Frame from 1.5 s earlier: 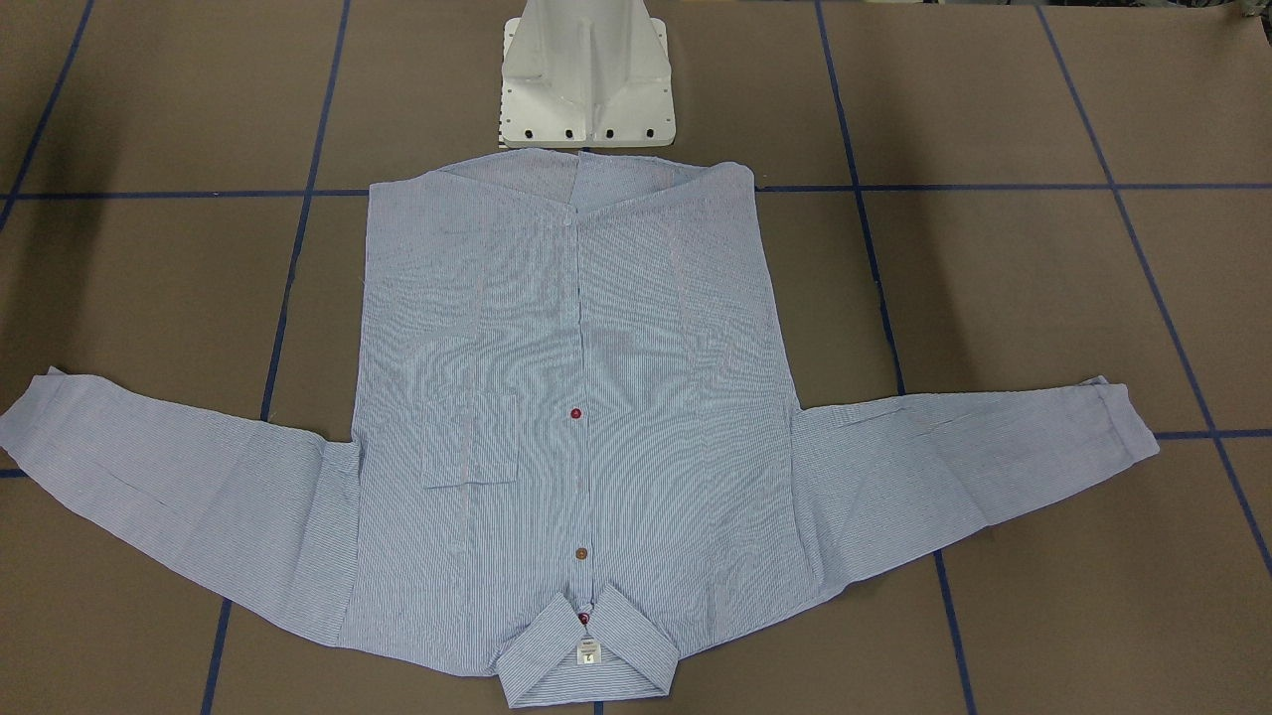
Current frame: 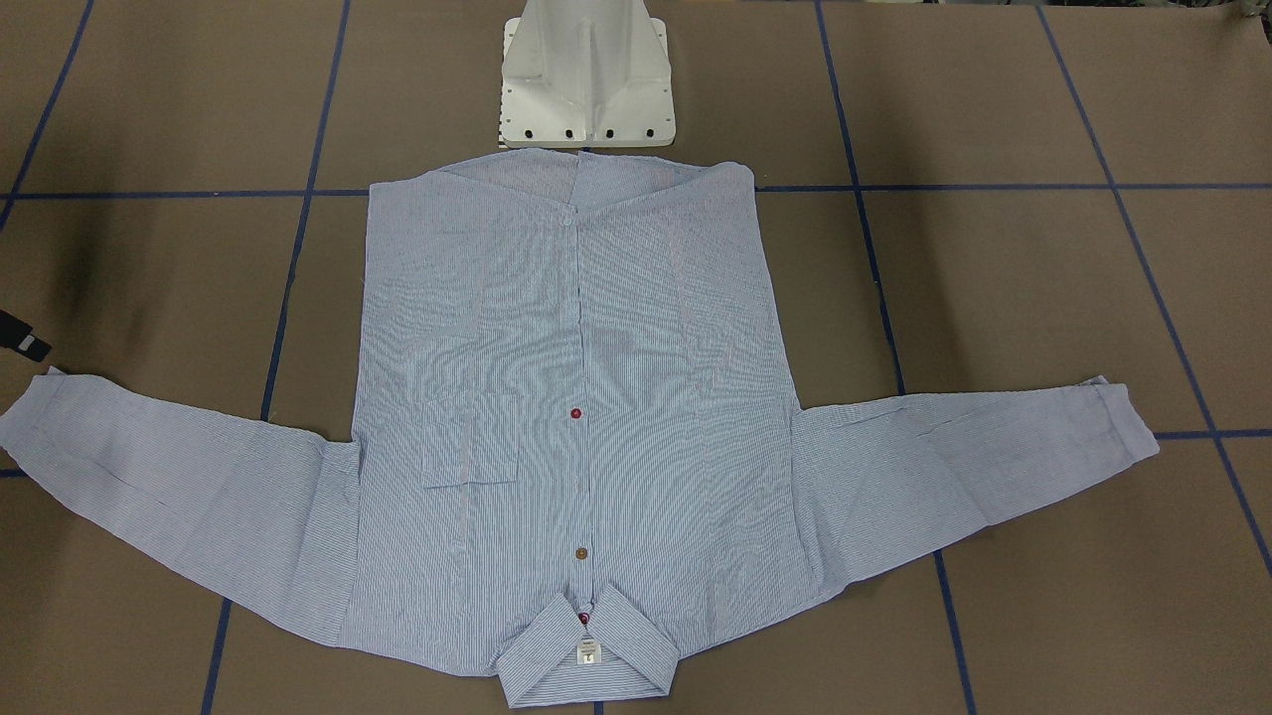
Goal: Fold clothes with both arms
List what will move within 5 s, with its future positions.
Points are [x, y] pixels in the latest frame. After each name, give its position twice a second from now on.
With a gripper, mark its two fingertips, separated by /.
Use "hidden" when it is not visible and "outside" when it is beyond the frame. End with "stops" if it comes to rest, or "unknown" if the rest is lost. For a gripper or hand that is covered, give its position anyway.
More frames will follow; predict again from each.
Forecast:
light blue striped shirt: [576, 433] [576, 433] [576, 433] [576, 433] [576, 433] [575, 432] [575, 431] [591, 432] [609, 433] [622, 432] [628, 431]
robot's right gripper: [39, 354]/outside [75, 374]/[32, 352] [72, 387]/[30, 362] [78, 396]/[36, 371] [78, 395]/[40, 372] [70, 389]/[51, 377] [71, 379]/[69, 377] [158, 380]/[155, 379] [366, 400]/[362, 399] [532, 421]/[528, 420] [627, 423]/[623, 423]

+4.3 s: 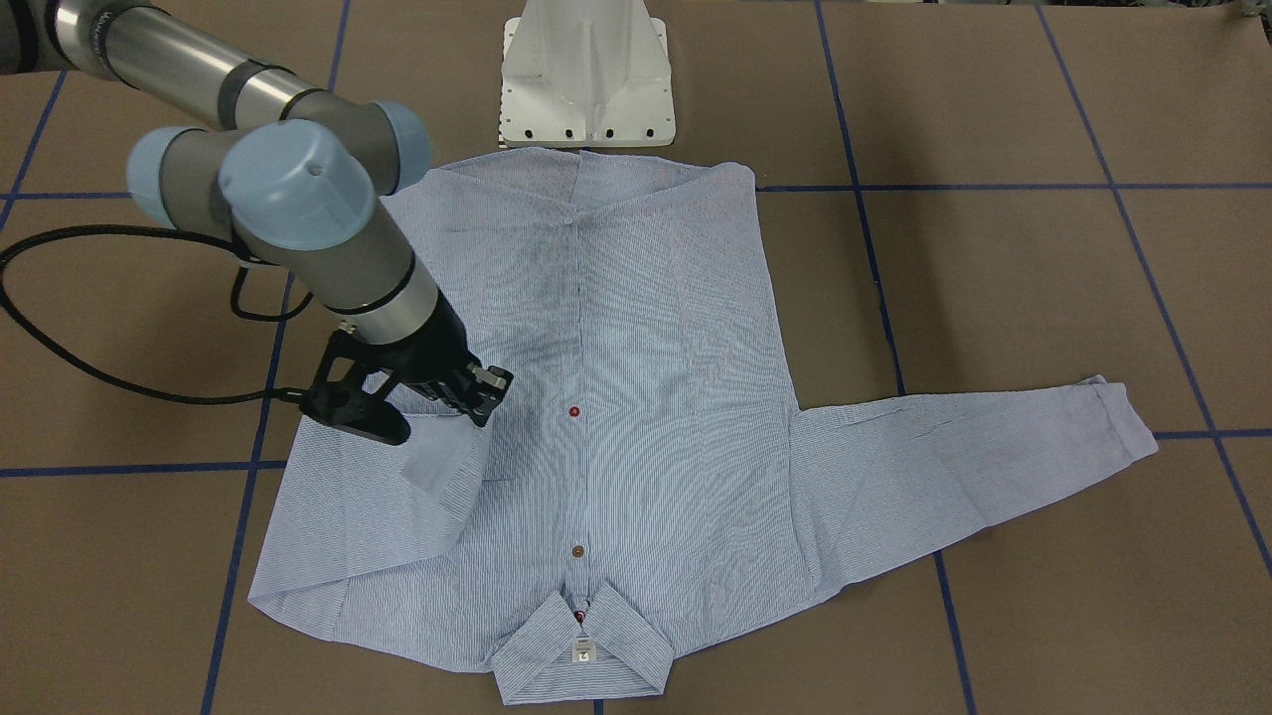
robot's left gripper: outside outside outside outside outside outside outside/[1212, 386] [1200, 417]/[1143, 412] [1167, 427]/[1124, 425] [1157, 427]/[1123, 427] [1152, 426]/[1120, 425]
robot's right gripper: [478, 418]/[474, 417] [601, 422]/[597, 421] [642, 421]/[638, 420] [668, 420]/[664, 420] [688, 424]/[654, 419] [720, 415]/[645, 401] [647, 402]/[577, 389] [613, 401]/[545, 388] [602, 400]/[534, 387] stops

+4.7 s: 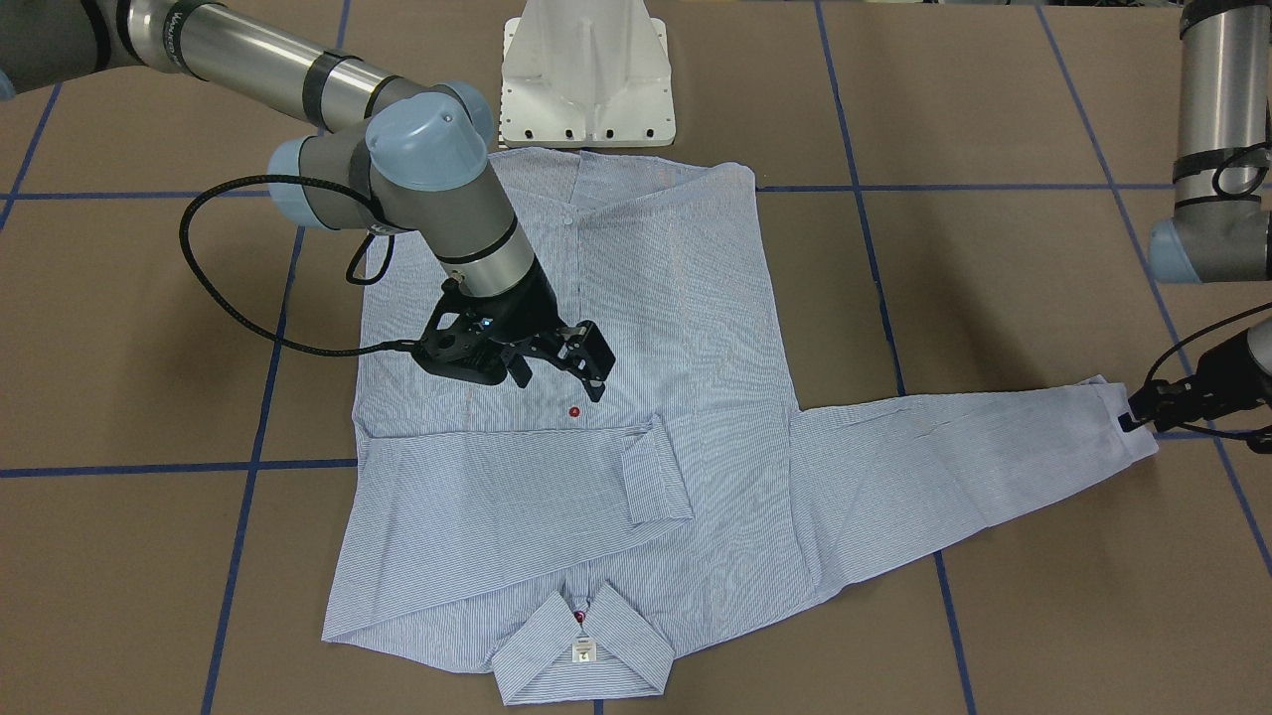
light blue striped shirt: [630, 431] [630, 431] [630, 431] [629, 431] [628, 431] [610, 429] [590, 426] [578, 423] stops
robot's left gripper: [1155, 427]/[1122, 426] [1147, 425]/[1117, 424] [1139, 422]/[1114, 422] [1123, 422]/[1123, 422] [1089, 414]/[1089, 414] [974, 407]/[974, 407] [800, 393]/[800, 393] [610, 385]/[610, 385] [514, 401]/[514, 401] [478, 400]/[477, 400] [435, 386]/[427, 389]
robot's right gripper: [598, 397]/[531, 385] [593, 393]/[526, 381] [578, 388]/[511, 376] [569, 390]/[503, 378] [509, 390]/[442, 379] [372, 401]/[304, 393] [306, 410]/[237, 402] [284, 410]/[217, 401] [277, 413]/[210, 403] [269, 418]/[203, 407] [192, 410]/[127, 399]

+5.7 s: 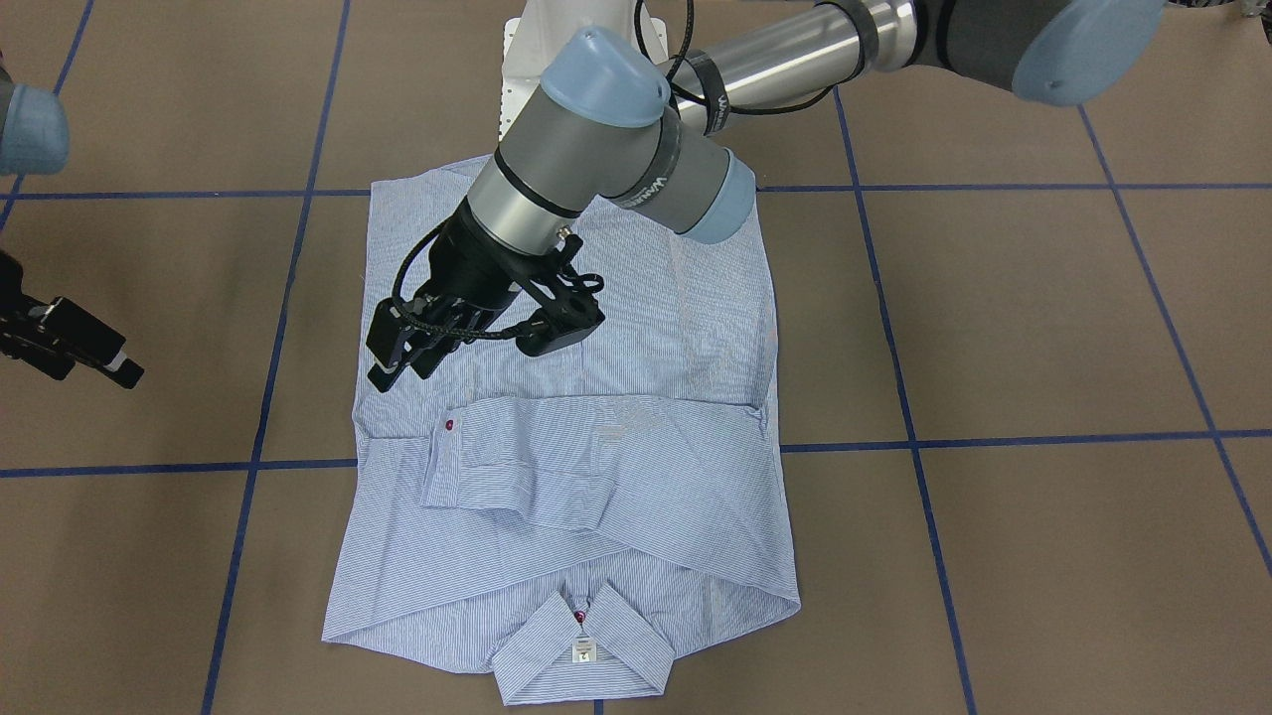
robot's left gripper: [416, 371]/[378, 382] [534, 316]/[495, 317] [663, 320]/[627, 318] [686, 326]/[651, 325] stops
robot's right gripper: [145, 378]/[80, 371] [307, 331]/[254, 312] [413, 240]/[373, 218] [409, 200]/[374, 181] [400, 204]/[366, 184] stops

